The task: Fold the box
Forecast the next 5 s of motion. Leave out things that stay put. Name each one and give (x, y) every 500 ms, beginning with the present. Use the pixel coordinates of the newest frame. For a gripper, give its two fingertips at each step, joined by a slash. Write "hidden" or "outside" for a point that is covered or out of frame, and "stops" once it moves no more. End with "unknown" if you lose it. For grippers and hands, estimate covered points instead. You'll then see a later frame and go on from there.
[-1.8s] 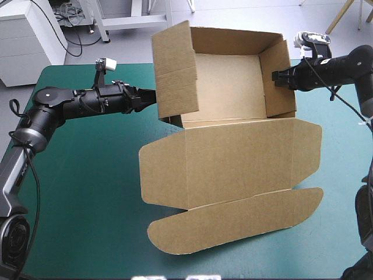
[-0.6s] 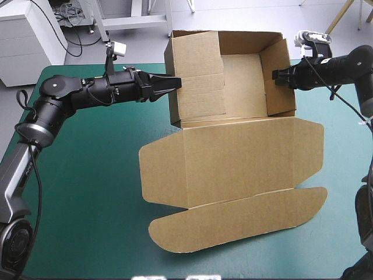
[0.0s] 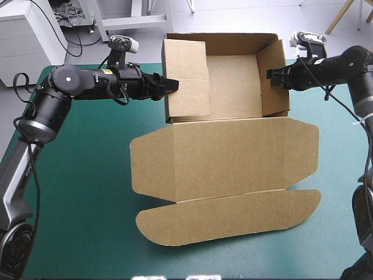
brown cardboard box: (224, 142) (211, 145) (203, 150) (197, 156) (196, 165) (196, 169) stops
left gripper: (178, 83)/(178, 87) (164, 83)/(160, 84) (158, 88)/(154, 88) (156, 95)/(152, 95) (158, 104)/(154, 104) (159, 109)/(154, 108) (162, 111)/(152, 109) (161, 102)/(148, 100) (149, 89)/(134, 85) (119, 98)/(101, 93) (86, 143)/(61, 134)
right gripper: (272, 79)/(276, 78) (255, 82)/(259, 82) (246, 89)/(251, 89) (243, 98)/(247, 98) (242, 107)/(246, 107) (242, 110)/(246, 110) (239, 113)/(248, 112) (236, 111)/(250, 109) (241, 102)/(257, 99) (257, 92)/(265, 81) (265, 96)/(268, 77)

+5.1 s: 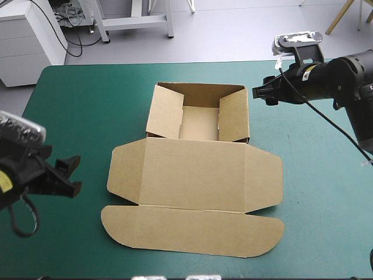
brown cardboard box: (195, 170) (195, 170) (195, 170) (199, 171) (244, 166) (293, 163) (311, 162) stops
left gripper: (79, 157)/(51, 147) (62, 198)/(33, 187) (63, 198)/(35, 186) (57, 196)/(28, 184) (56, 195)/(26, 183) (56, 195)/(26, 183) (56, 194)/(26, 182) (56, 193)/(26, 181) (55, 190)/(25, 178) (54, 187)/(24, 176) (56, 186)/(26, 174)
right gripper: (265, 99)/(268, 79) (254, 103)/(259, 86) (240, 114)/(253, 106) (240, 115)/(246, 113) (280, 108)/(284, 108) (342, 109)/(346, 109) (364, 114)/(368, 114) (359, 115)/(369, 115) (343, 108)/(359, 107) (312, 94)/(329, 90) (288, 96)/(310, 92)

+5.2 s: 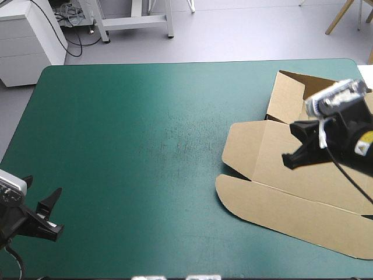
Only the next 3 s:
left gripper: (61, 188)/(32, 176) (71, 197)/(52, 187) (80, 207)/(65, 200) (86, 213)/(72, 207) (89, 217)/(76, 211) stops
right gripper: (291, 125)/(321, 124) (301, 186)/(333, 190) (301, 212)/(333, 217) (299, 214)/(331, 220) stops

